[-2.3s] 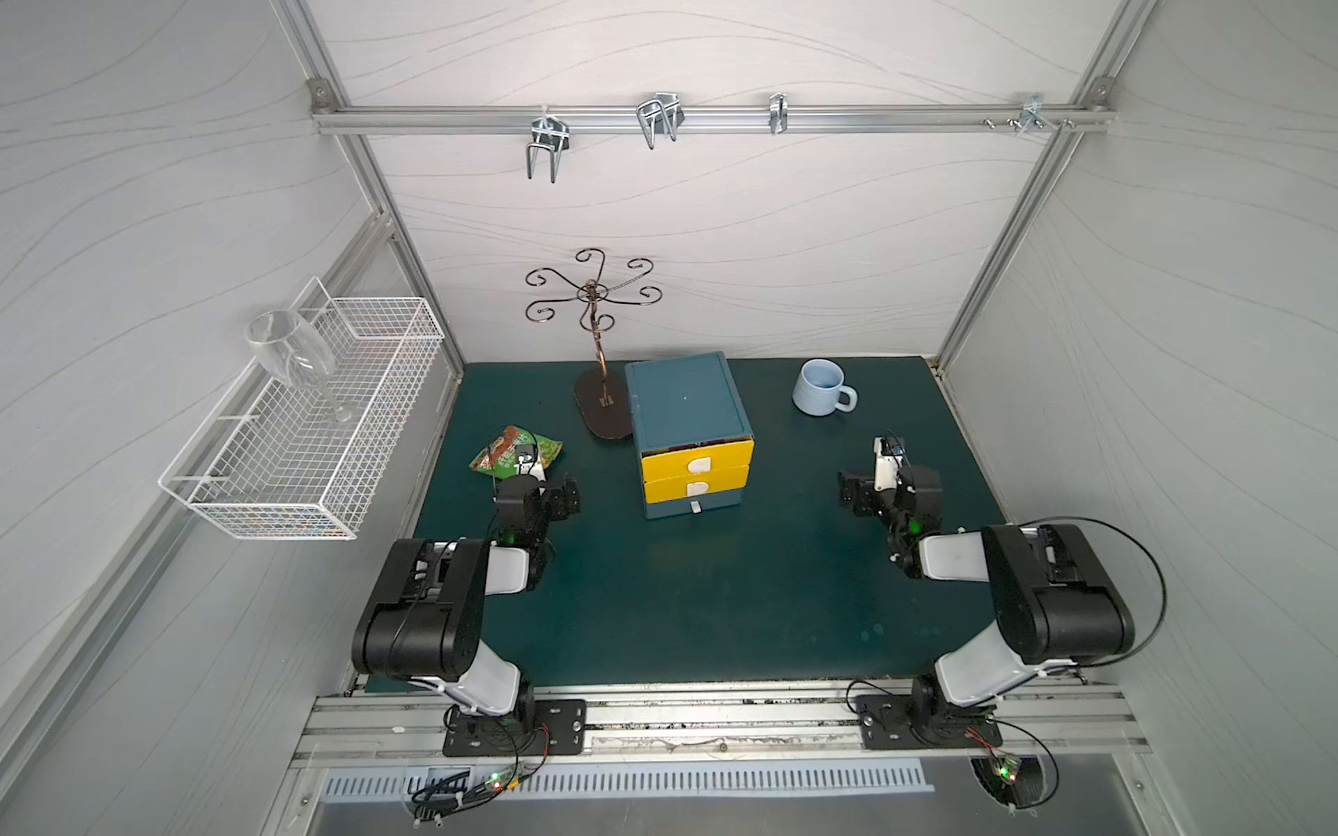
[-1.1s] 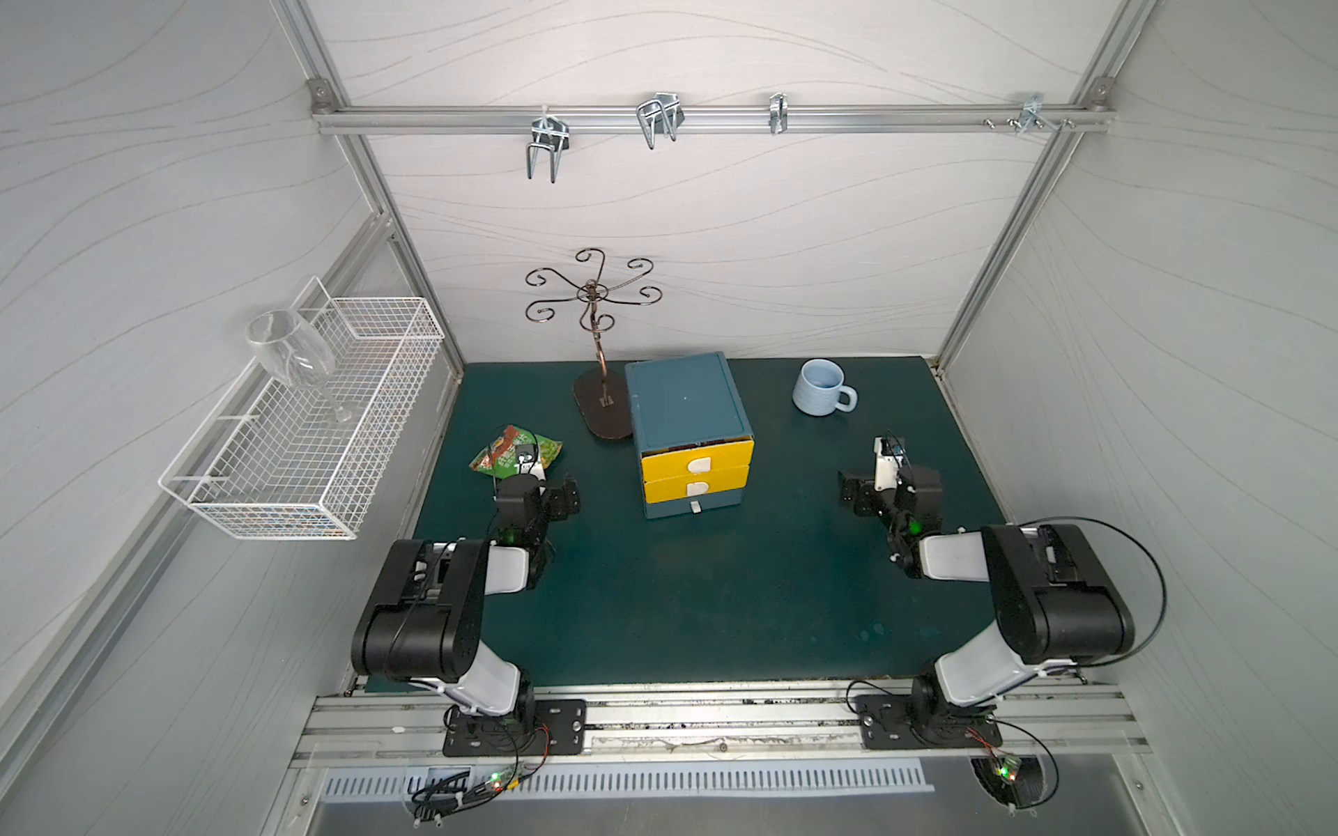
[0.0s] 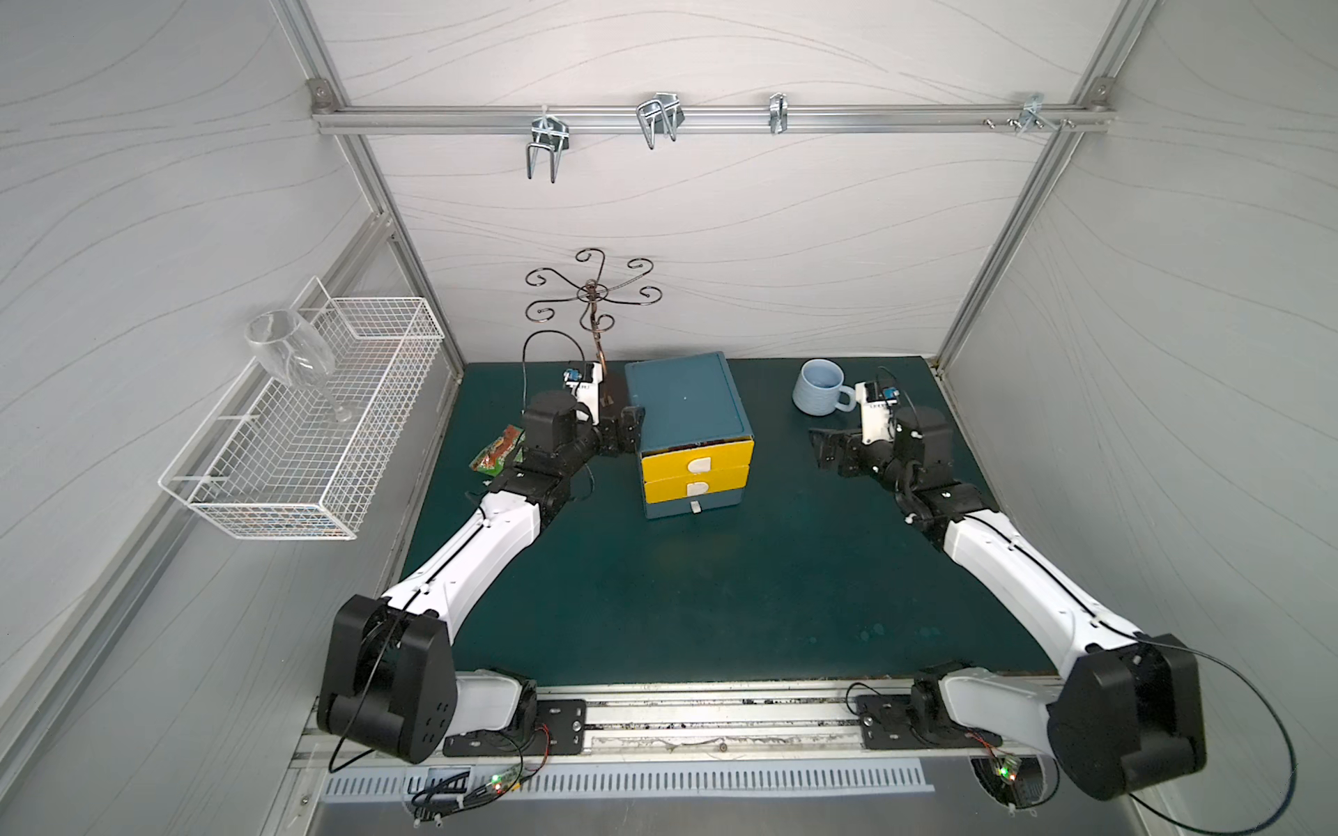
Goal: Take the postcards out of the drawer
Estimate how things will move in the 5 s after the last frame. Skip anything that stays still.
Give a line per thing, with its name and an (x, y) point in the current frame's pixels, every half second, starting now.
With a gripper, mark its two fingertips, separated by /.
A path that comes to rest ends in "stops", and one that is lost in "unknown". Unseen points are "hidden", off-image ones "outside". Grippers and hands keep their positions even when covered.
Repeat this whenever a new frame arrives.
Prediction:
yellow top drawer: (690, 428) (690, 428) (690, 428) (690, 428) (690, 428) (690, 428) (690, 428) (690, 428) (692, 437) (696, 452) (700, 467)
right gripper: (809, 433)/(817, 462) (755, 462)/(771, 487) (733, 458)/(754, 477) (720, 461)/(741, 487) (710, 464)/(727, 496) (706, 457)/(717, 489) (702, 455)/(710, 482) (700, 456)/(706, 473) (704, 466)/(708, 479) (710, 487)/(714, 499) (713, 507)/(717, 519)

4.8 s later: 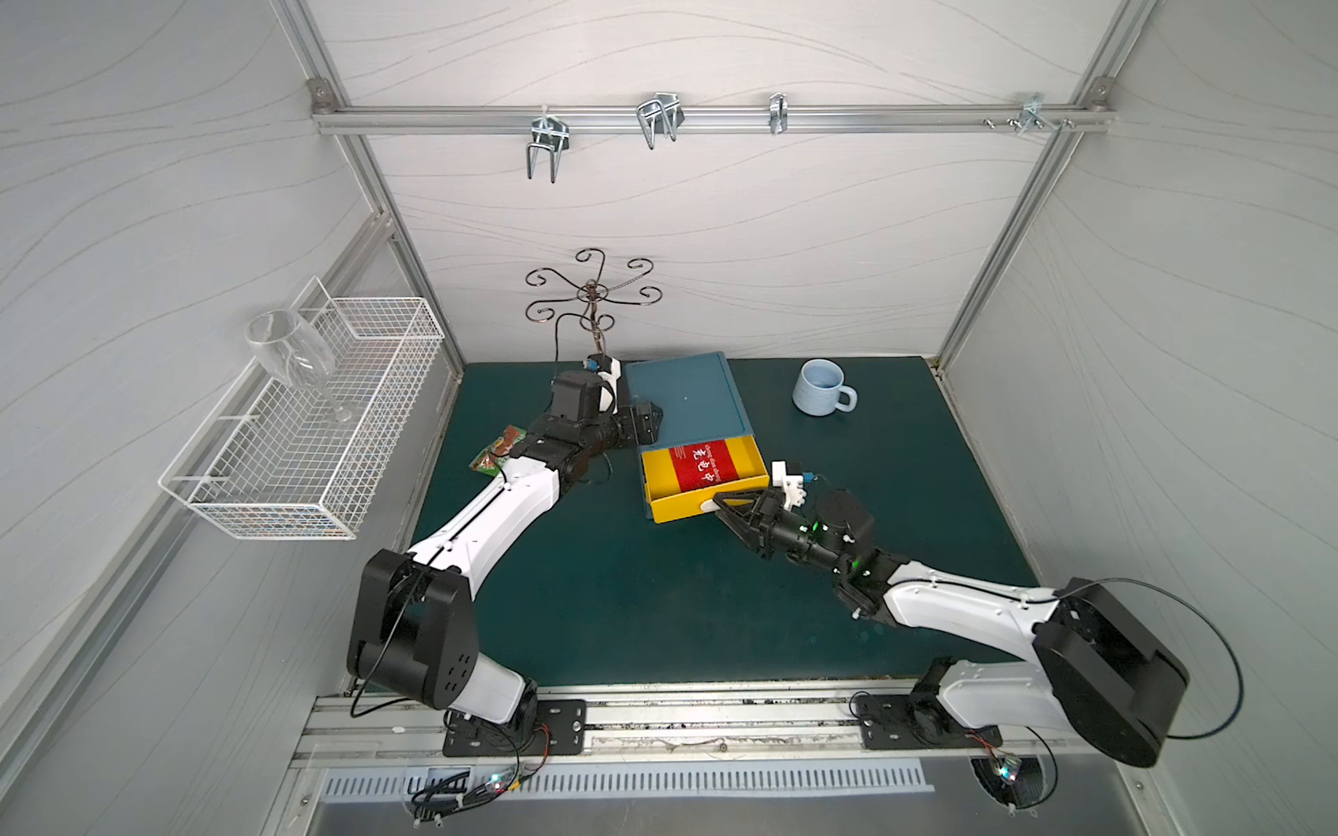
yellow top drawer: (698, 460) (704, 477) (711, 492) stops
red postcard: (700, 456) (705, 473) (711, 488) (712, 494) stops
left gripper: (661, 405)/(656, 437) (662, 405)/(657, 437) (664, 404)/(660, 436) (665, 403)/(661, 435) (659, 406)/(656, 437) (650, 412)/(646, 445) (652, 439)/(647, 471) (663, 483)/(656, 512) (665, 486)/(658, 516) stops
right gripper: (713, 497)/(717, 510) (718, 515)/(722, 527) (726, 529)/(730, 541) (730, 539)/(736, 554) (740, 528)/(753, 546) (723, 497)/(741, 516) (697, 481)/(716, 500) (684, 481)/(702, 502) (680, 477)/(696, 501) (676, 474)/(690, 500) (671, 472)/(682, 498)

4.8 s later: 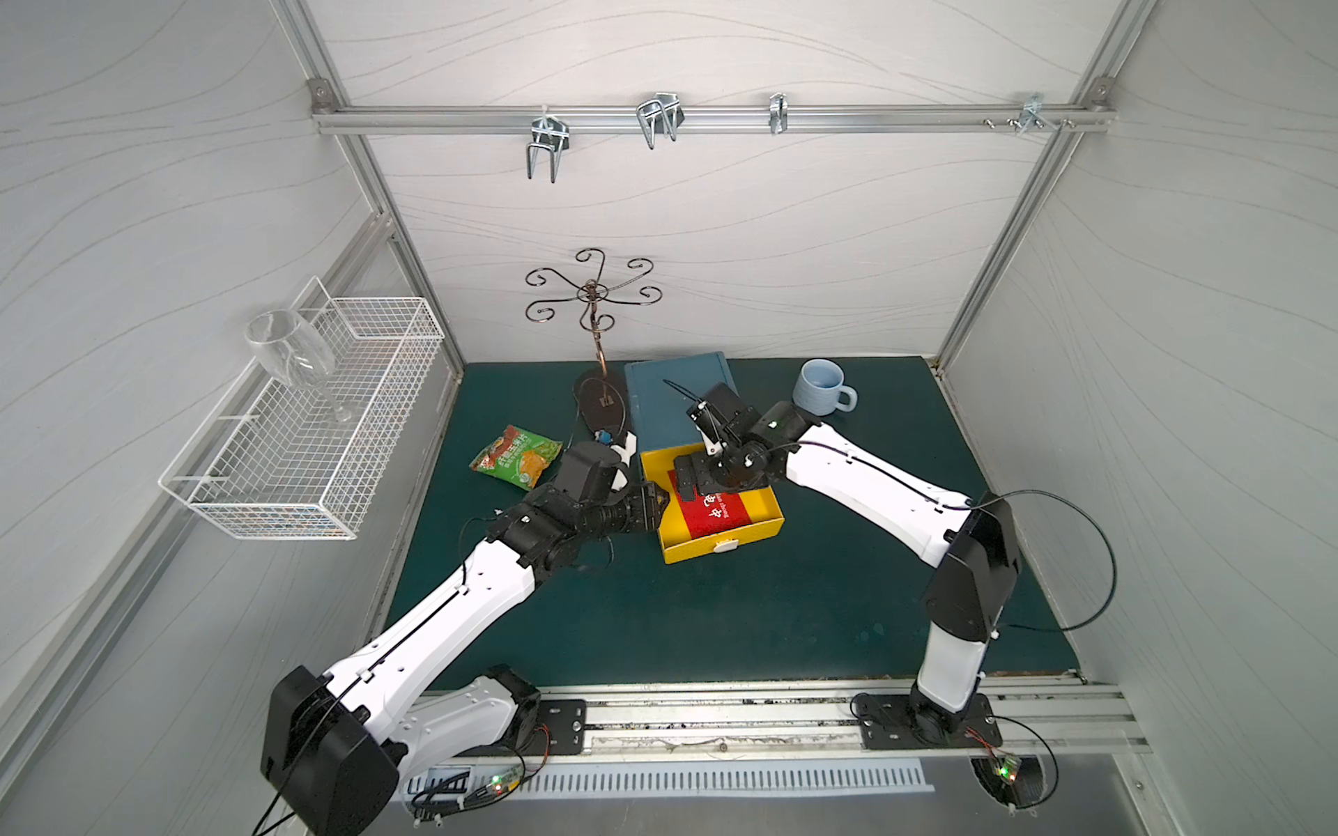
red postcard: (709, 495) (700, 500) (698, 500) (695, 502) (692, 503) (689, 504) (687, 504) stops

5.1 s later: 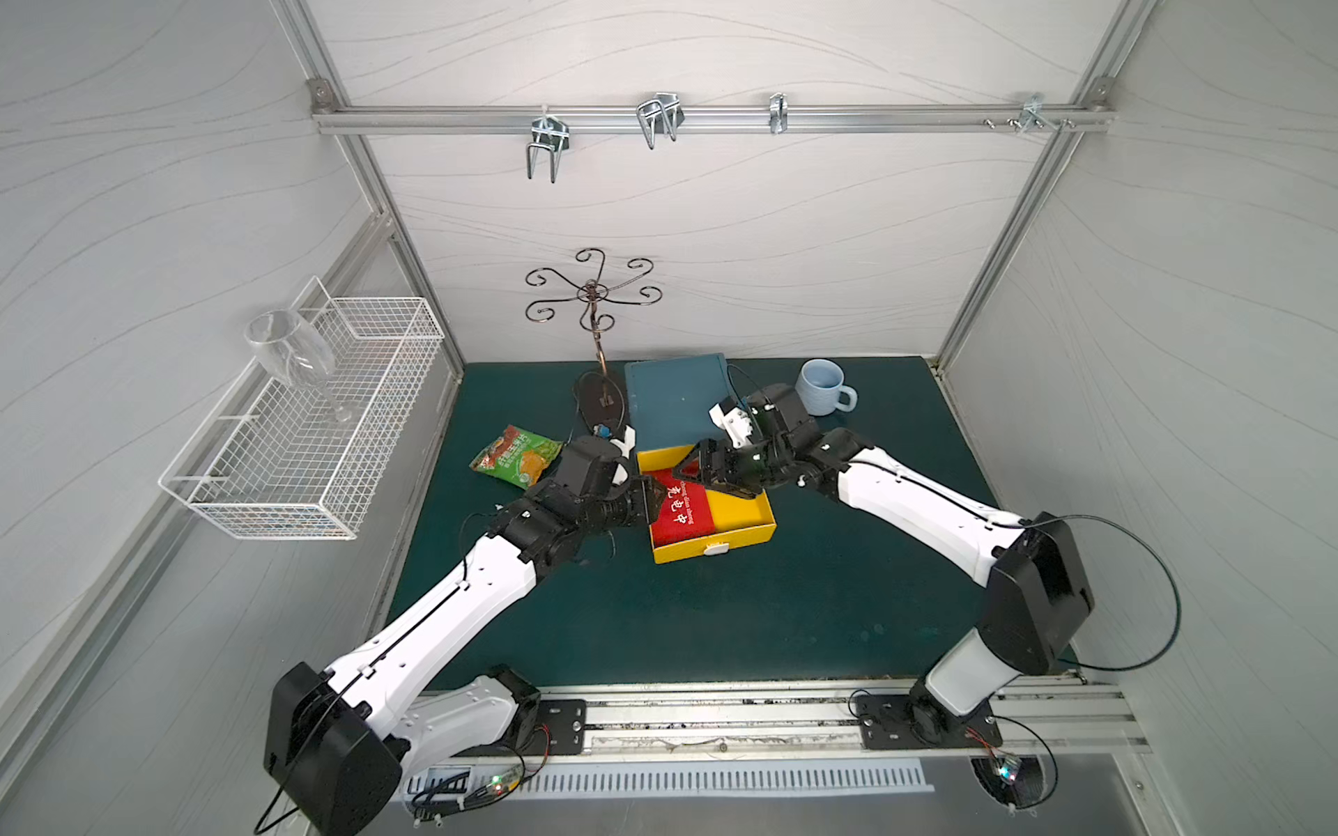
right gripper: (671, 470)/(702, 485) (671, 464)/(702, 481) (674, 455)/(704, 478) (675, 450)/(705, 476) (676, 444)/(705, 472) (679, 440)/(703, 469) (675, 432)/(693, 461) (674, 443)/(699, 474) (667, 457)/(702, 484) (679, 474)/(690, 483) (681, 467)/(690, 475)

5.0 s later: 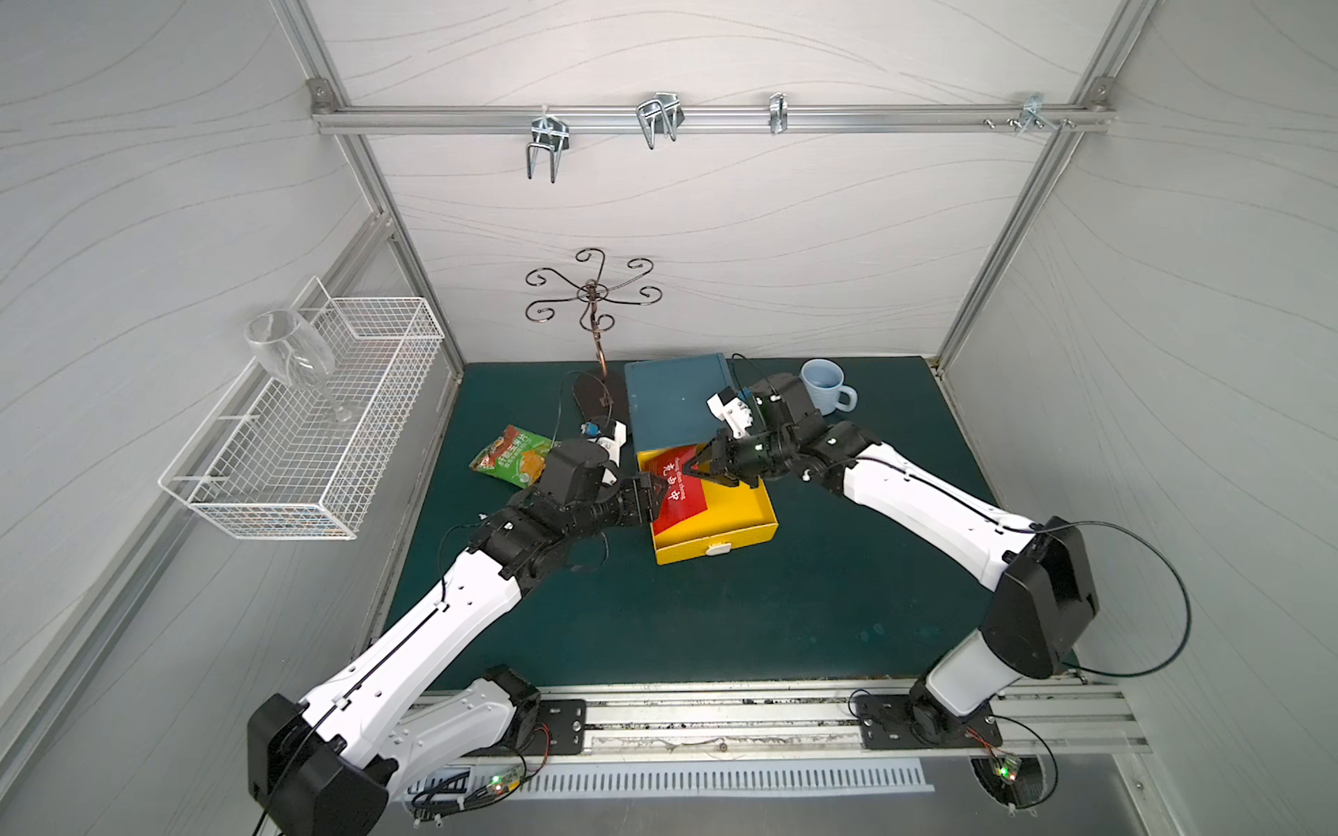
red postcard: (673, 489) (755, 447) (820, 510) (809, 576) stops
left gripper: (667, 481)/(659, 512) (667, 474)/(659, 510) (666, 473)/(657, 509) (662, 471)/(653, 508) (658, 472)/(650, 508) (656, 472)/(648, 508) (659, 470)/(648, 506) (670, 433)/(662, 467) (694, 391)/(688, 422) stops
right gripper: (682, 466)/(690, 474) (767, 434)/(775, 441) (830, 497)/(835, 503) (818, 554)/(822, 561) (819, 561)/(824, 570) (817, 564)/(824, 575) (824, 545)/(830, 571) (809, 525)/(825, 542) (769, 535)/(788, 554) (756, 535)/(774, 550) (743, 528)/(759, 541)

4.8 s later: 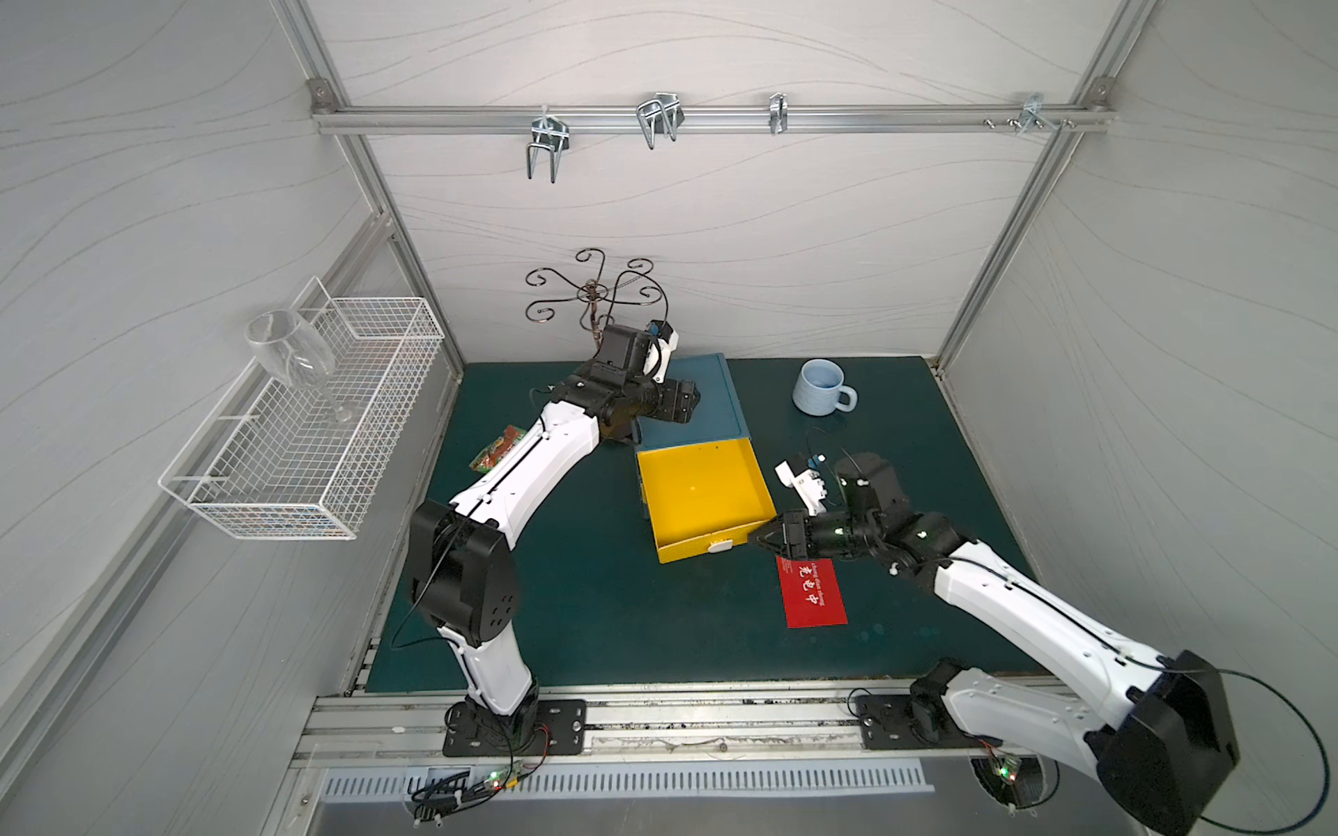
yellow top drawer: (707, 497) (702, 481) (696, 454) (690, 428) stops
right gripper: (748, 535)/(765, 548) (734, 518)/(748, 531) (723, 487)/(738, 500) (709, 462)/(723, 477) (713, 467)/(731, 485) (718, 480)/(739, 503) (702, 491)/(717, 519) (693, 486)/(704, 515) (690, 480)/(701, 509) (692, 482)/(699, 501) (692, 483)/(698, 498)

